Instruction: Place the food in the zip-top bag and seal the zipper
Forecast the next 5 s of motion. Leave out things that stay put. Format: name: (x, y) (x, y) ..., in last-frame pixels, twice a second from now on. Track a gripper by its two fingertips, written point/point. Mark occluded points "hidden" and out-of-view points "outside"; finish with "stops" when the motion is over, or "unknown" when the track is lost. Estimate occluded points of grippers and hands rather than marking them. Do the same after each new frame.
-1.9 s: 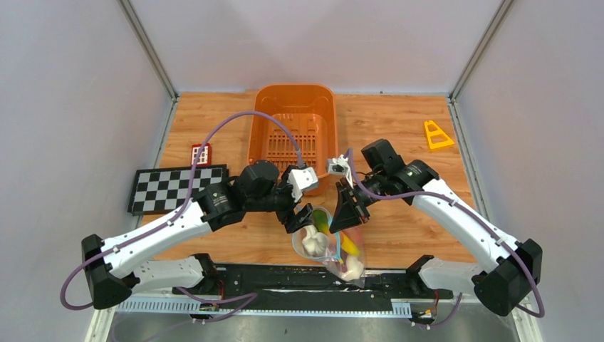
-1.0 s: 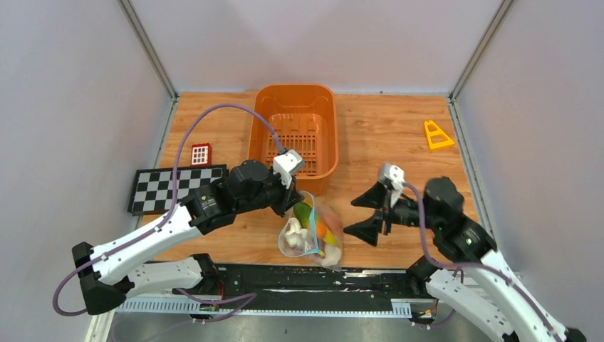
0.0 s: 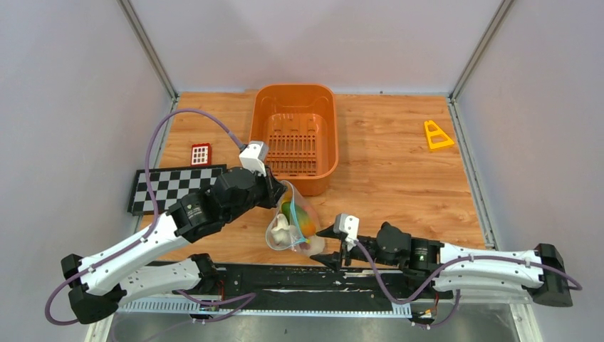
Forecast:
clear zip-top bag of toy food: (294, 222) (293, 221) (293, 221) (297, 218) (308, 222) (312, 225) (310, 227) (308, 229) (310, 229) (313, 229) (315, 229)
robot's left gripper: (287, 187)/(287, 187) (286, 186)/(286, 186) (286, 186)/(286, 186) (282, 186)/(282, 186) (275, 187)/(275, 187) (270, 185)/(289, 204) (308, 169)/(321, 195) (336, 186)/(345, 208) (338, 198)/(342, 208) (341, 206)/(342, 207) (339, 208)/(339, 208)
robot's right gripper: (310, 255)/(315, 234) (304, 242)/(308, 230) (307, 242)/(309, 235) (312, 237)/(312, 236) (347, 221)/(347, 220) (348, 224)/(349, 223) (341, 210)/(341, 209) stops

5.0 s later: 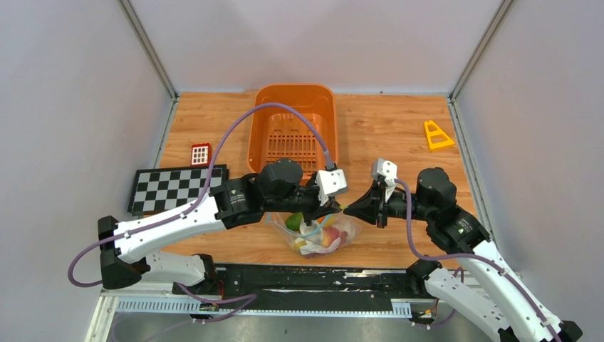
clear zip-top bag of toy food: (315, 229) (320, 230) (320, 227) (320, 230) (322, 230) (325, 230) (325, 230) (330, 223) (336, 217) (339, 212) (348, 200)
robot's left gripper: (340, 208)/(340, 208) (330, 207)/(330, 207) (317, 210)/(317, 210) (329, 215)/(329, 215) (327, 209)/(328, 213) (331, 206)/(334, 216) (330, 212)/(331, 212) (310, 207)/(310, 207) (299, 205)/(299, 205) (299, 202)/(299, 203) (289, 192)/(305, 209)
robot's right gripper: (344, 209)/(345, 208) (348, 207)/(348, 206) (349, 213)/(351, 208) (342, 217)/(345, 199) (341, 212)/(341, 211) (342, 213)/(342, 212) (342, 210)/(342, 209) (354, 194)/(354, 193) (364, 187)/(365, 186) (370, 184)/(371, 183) (376, 178)/(377, 177)

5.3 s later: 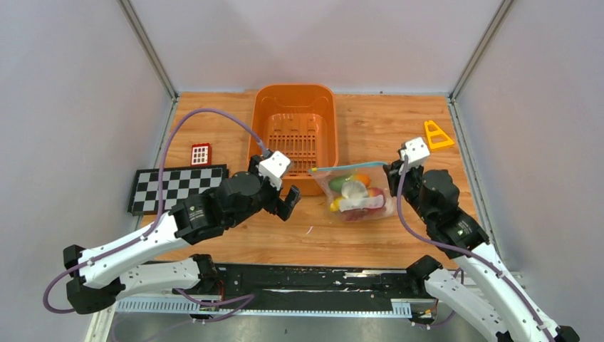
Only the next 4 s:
clear zip-top bag of toy food: (356, 191) (366, 182) (360, 208) (356, 221) (347, 235) (341, 242) (339, 242) stops
robot's left gripper: (276, 176)/(300, 195) (274, 177)/(298, 194) (276, 178)/(300, 195) (273, 177)/(296, 191) (283, 190)/(303, 204) (269, 188)/(290, 196) (267, 190)/(290, 200) (259, 184)/(285, 193) (218, 157)/(247, 158)
robot's right gripper: (386, 165)/(387, 165) (380, 176)/(381, 176) (353, 221)/(359, 214) (350, 201)/(362, 191) (330, 211)/(342, 204) (318, 222)/(329, 208) (346, 221)/(365, 214) (347, 200)/(371, 190) (382, 158)/(414, 159)

